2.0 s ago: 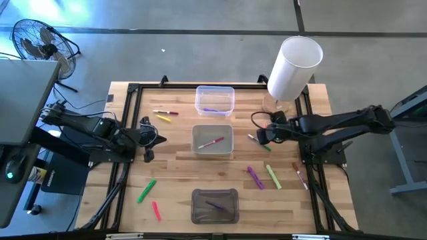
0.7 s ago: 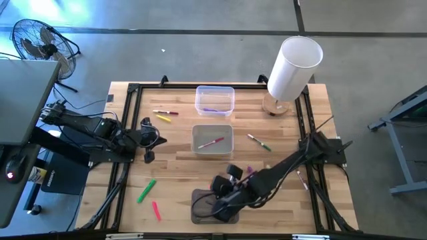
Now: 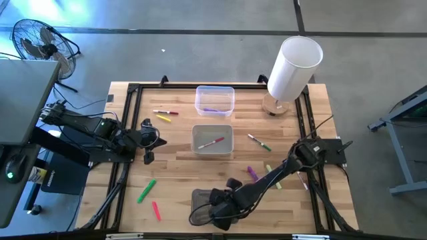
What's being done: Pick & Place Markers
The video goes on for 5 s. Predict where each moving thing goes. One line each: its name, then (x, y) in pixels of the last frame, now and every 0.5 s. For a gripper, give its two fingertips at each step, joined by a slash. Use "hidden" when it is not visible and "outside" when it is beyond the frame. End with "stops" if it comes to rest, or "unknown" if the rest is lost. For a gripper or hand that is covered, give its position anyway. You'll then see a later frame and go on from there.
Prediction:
white marker with maroon cap: (165, 112) (165, 112) (165, 112) (165, 112) (165, 112) (165, 112) (165, 112) (165, 115) (167, 110) (164, 105) (186, 121)
robot's left gripper: (167, 143)/(167, 143) (168, 143)/(168, 143) (170, 137)/(171, 140) (175, 131)/(178, 136) (174, 106)/(177, 110) (173, 109)/(174, 114) (172, 110)/(173, 115) (173, 114)/(173, 114) (174, 110)/(174, 111) (173, 101)/(173, 102) (197, 115)/(197, 116)
robot's right gripper: (222, 207)/(224, 202) (229, 192)/(230, 189) (249, 180)/(249, 180) (256, 162)/(256, 162) (257, 142)/(257, 142) (256, 142)/(256, 142) (255, 141)/(255, 141) (255, 138)/(255, 138) (256, 136)/(256, 136) (256, 136)/(256, 136) (255, 142)/(255, 142)

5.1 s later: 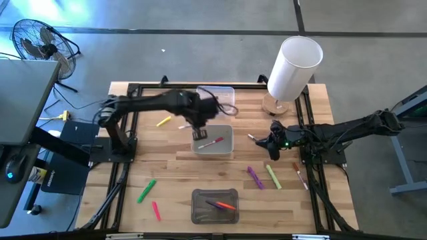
white marker with maroon cap: (192, 125) (205, 137) (212, 143) stops
pale green highlighter: (274, 177) (274, 177) (274, 177) (274, 177) (274, 177) (274, 177) (274, 177) (274, 177) hidden hidden (237, 109)
robot's left gripper: (202, 121)/(202, 122) (214, 134)/(215, 136) (219, 131)/(221, 135) (216, 143)/(216, 144) (191, 160)/(191, 160) (165, 154)/(165, 154) (155, 147)/(155, 147) stops
robot's right gripper: (255, 144)/(255, 144) (256, 147)/(256, 147) (256, 148)/(256, 148) (256, 148)/(256, 148) (256, 147)/(256, 147) (257, 147)/(257, 147) (256, 163)/(257, 163) (266, 169)/(269, 167) (270, 176)/(273, 174) (266, 167)/(268, 166) (243, 118)/(244, 117)

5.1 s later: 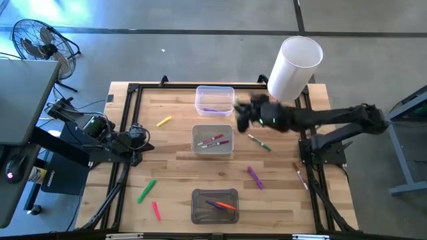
pale green highlighter: (237, 109) (230, 106) (224, 102) (219, 100) stops
robot's left gripper: (154, 148)/(154, 148) (155, 147)/(155, 147) (155, 146)/(155, 146) (155, 145)/(155, 145) (154, 143)/(155, 146) (155, 146)/(156, 150) (161, 157)/(161, 162) (161, 186)/(160, 191) (157, 204)/(154, 209) (157, 208)/(154, 212) (158, 210)/(158, 211)
robot's right gripper: (234, 106)/(236, 105) (207, 84)/(208, 82) (209, 91)/(210, 89) (214, 97)/(217, 93) (215, 93)/(219, 88) (230, 117)/(230, 116) (255, 152)/(255, 151) (261, 162)/(261, 162) stops

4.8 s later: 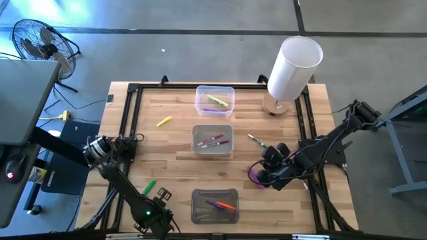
pink marker: hidden hidden hidden (213, 202) (210, 205) (204, 206) stops
robot's left gripper: (159, 207)/(156, 212) (161, 211)/(161, 213) (186, 201)/(186, 202) (214, 201)/(214, 203) (211, 197)/(211, 204) (197, 179)/(197, 179) (174, 163)/(174, 163) (163, 145)/(163, 145) (161, 144)/(161, 144) stops
robot's right gripper: (260, 162)/(260, 162) (259, 163)/(259, 163) (258, 167)/(258, 167) (258, 167)/(258, 167) (257, 167)/(257, 167) (254, 165)/(254, 165) (251, 158)/(251, 158) (254, 140)/(254, 140) (256, 137)/(260, 134) (259, 145)/(263, 141) (260, 148)/(261, 147)

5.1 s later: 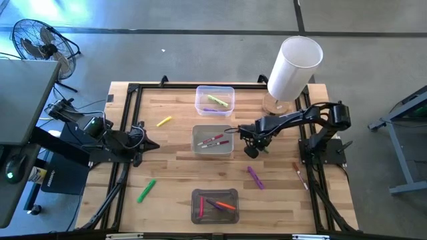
white marker with green cap: (258, 144) hidden hidden hidden (204, 145) stops
bright green marker: (146, 191) (146, 191) (146, 191) (146, 191) (146, 191) (146, 191) (146, 191) (146, 191) (146, 191) (146, 191) (137, 190)
robot's left gripper: (160, 147)/(160, 147) (159, 148)/(159, 148) (159, 147)/(159, 147) (160, 147)/(160, 147) (160, 142)/(160, 142) (161, 137)/(162, 142) (167, 143)/(169, 148) (156, 166)/(159, 169) (148, 181)/(151, 184) (149, 185)/(152, 189) (150, 189)/(154, 192)
robot's right gripper: (260, 148)/(261, 147) (253, 140)/(254, 139) (218, 125)/(219, 124) (213, 141)/(214, 139) (216, 140)/(218, 135) (231, 129)/(235, 123) (251, 142)/(256, 139) (259, 155)/(262, 152) (260, 159)/(262, 155) stops

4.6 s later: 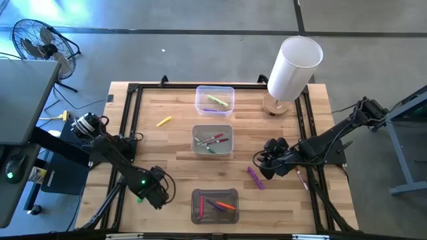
bright green marker: (146, 191) (135, 190) (130, 190) (130, 190) hidden hidden hidden hidden (147, 179) (149, 176) hidden
robot's left gripper: (150, 187)/(154, 190) (150, 189)/(154, 192) (149, 190)/(155, 193) (141, 193)/(151, 199) (130, 199)/(136, 210) (127, 197)/(127, 209) (128, 199)/(128, 210) (137, 202)/(138, 212) (157, 191)/(159, 201) (158, 175)/(159, 185) (149, 163)/(147, 173)

